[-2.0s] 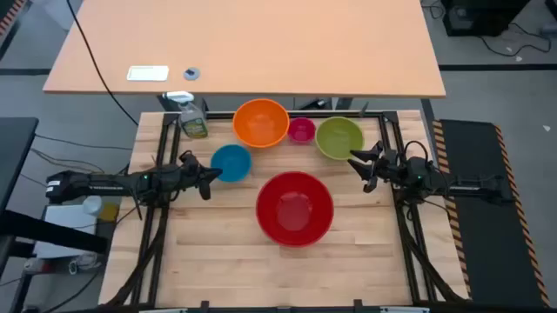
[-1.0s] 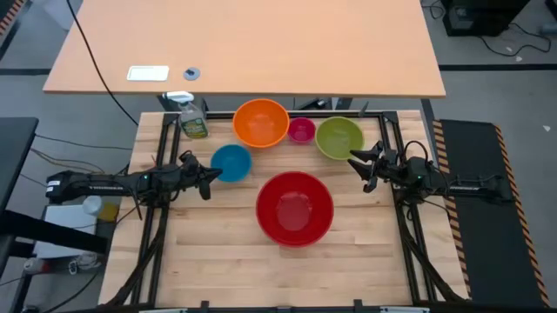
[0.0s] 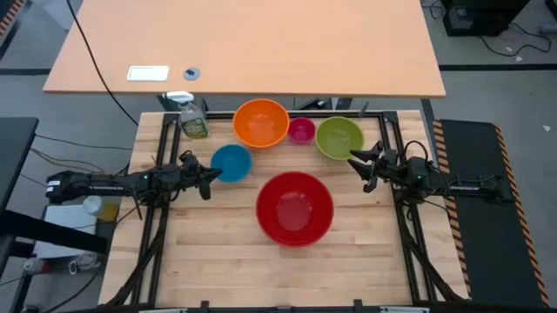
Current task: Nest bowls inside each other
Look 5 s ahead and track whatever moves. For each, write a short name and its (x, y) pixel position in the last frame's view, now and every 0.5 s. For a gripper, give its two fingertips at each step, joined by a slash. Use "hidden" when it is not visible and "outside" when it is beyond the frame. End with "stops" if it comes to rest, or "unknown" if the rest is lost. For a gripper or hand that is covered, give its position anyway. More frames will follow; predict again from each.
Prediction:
robot's left gripper: (222, 171)/(222, 171) (222, 166)/(223, 166) (216, 153)/(216, 154) (194, 131)/(194, 132) (222, 127)/(223, 127) (218, 145)/(222, 148) (216, 147)/(222, 152) (215, 142)/(221, 147) stops
robot's right gripper: (348, 159)/(350, 151) (348, 159)/(350, 151) (348, 159)/(350, 151) (371, 132)/(370, 127) (312, 120)/(316, 113) (282, 128)/(286, 122) (283, 127)/(293, 120) (284, 121)/(292, 116) (281, 128)/(288, 125) (280, 129)/(282, 128) (282, 120)/(283, 120)

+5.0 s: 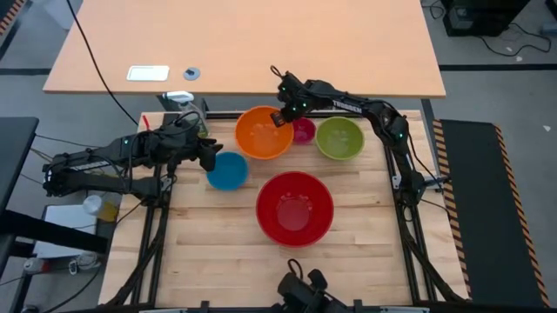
orange bowl: (264, 132) (278, 161) (291, 191) (294, 208) (298, 213) stops
robot's left gripper: (216, 141)/(222, 145) (216, 142)/(224, 149) (218, 144)/(226, 153) (218, 144)/(226, 153) (218, 144)/(226, 153) (220, 148)/(227, 158) (220, 149)/(226, 158) (220, 146)/(227, 155) stops
robot's right gripper: (282, 120)/(283, 120) (281, 124)/(281, 124) (287, 166)/(287, 165) (283, 181)/(283, 181) (288, 189)/(287, 186) (290, 183)/(289, 172) (313, 151)/(316, 141) (354, 139)/(363, 135) (351, 135)/(361, 132) (350, 142)/(356, 140) (358, 132)/(359, 132)

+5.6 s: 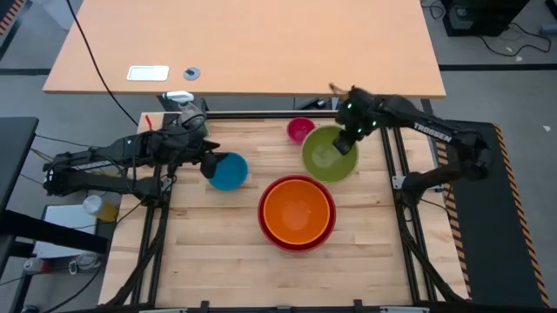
green bowl: (330, 154) (303, 197) (299, 209) stops
blue bowl: (227, 171) (227, 171) (227, 171) (231, 169) (236, 165) stops
robot's left gripper: (220, 145)/(227, 154) (209, 166)/(218, 175) (203, 176)/(212, 186) (205, 173)/(216, 178) (209, 175)/(219, 180) (213, 171)/(223, 176) (213, 171)/(223, 176) (213, 171)/(223, 176) (213, 172)/(223, 177) (216, 172)/(226, 175) (216, 166)/(227, 168)
robot's right gripper: (337, 143)/(337, 142) (306, 178)/(306, 178) (300, 194)/(301, 190) (300, 191)/(305, 180) (307, 187)/(311, 175) (311, 182)/(316, 172) (313, 178)/(317, 167) (314, 181)/(318, 172) (316, 180)/(320, 172) (310, 171)/(315, 162) (303, 171)/(309, 161)

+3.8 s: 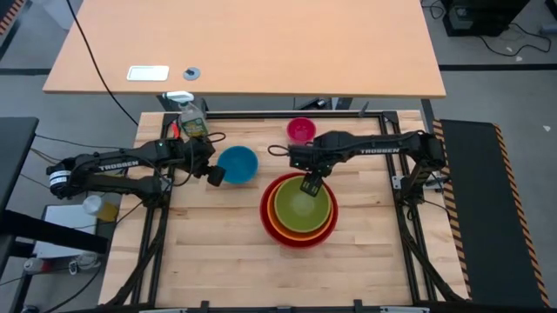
blue bowl: (238, 164) (238, 164) (238, 164) (238, 164) (259, 174) (281, 184) (299, 195) (304, 206) stops
robot's left gripper: (213, 172)/(223, 177) (213, 172)/(223, 177) (213, 165)/(224, 168) (217, 163)/(227, 165) (225, 161)/(225, 162) (253, 154)/(253, 155) (292, 184)/(292, 184) (294, 193)/(296, 195) (290, 188)/(298, 194) (272, 166)/(278, 175) (251, 157)/(255, 165)
robot's right gripper: (313, 180)/(317, 171) (314, 173)/(319, 165) (305, 172)/(311, 162) (303, 171)/(309, 161) (305, 170)/(311, 161) (329, 152)/(337, 144) (345, 151)/(353, 145) (341, 153)/(347, 146) (338, 152)/(343, 144) (313, 147)/(319, 141) (310, 134)/(318, 131)

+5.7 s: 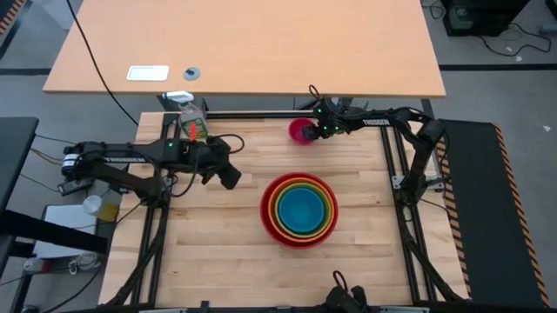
small pink bowl: (303, 131) (307, 145) (313, 183) (307, 193) (301, 204) stops
robot's left gripper: (228, 162)/(234, 167) (236, 163)/(241, 168) (237, 155)/(243, 160) (240, 155)/(246, 160) (241, 157)/(247, 161) (239, 157)/(244, 162) (241, 151)/(246, 155) (240, 158)/(244, 163) (228, 163)/(229, 164) (213, 156)/(213, 156) (213, 159)/(213, 159)
robot's right gripper: (308, 136)/(314, 135) (314, 137)/(314, 136) (309, 169)/(309, 168) (303, 194)/(303, 193) (303, 198)/(303, 191) (319, 185)/(320, 177) (307, 192)/(307, 183) (305, 184)/(306, 175) (325, 171)/(328, 165) (343, 163)/(345, 161) (348, 165)/(349, 164)

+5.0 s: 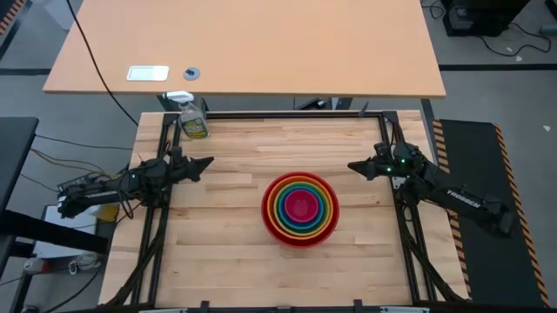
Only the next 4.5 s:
robot's right gripper: (348, 165)/(349, 164) (349, 157)/(350, 157) (350, 156)/(352, 150) stops

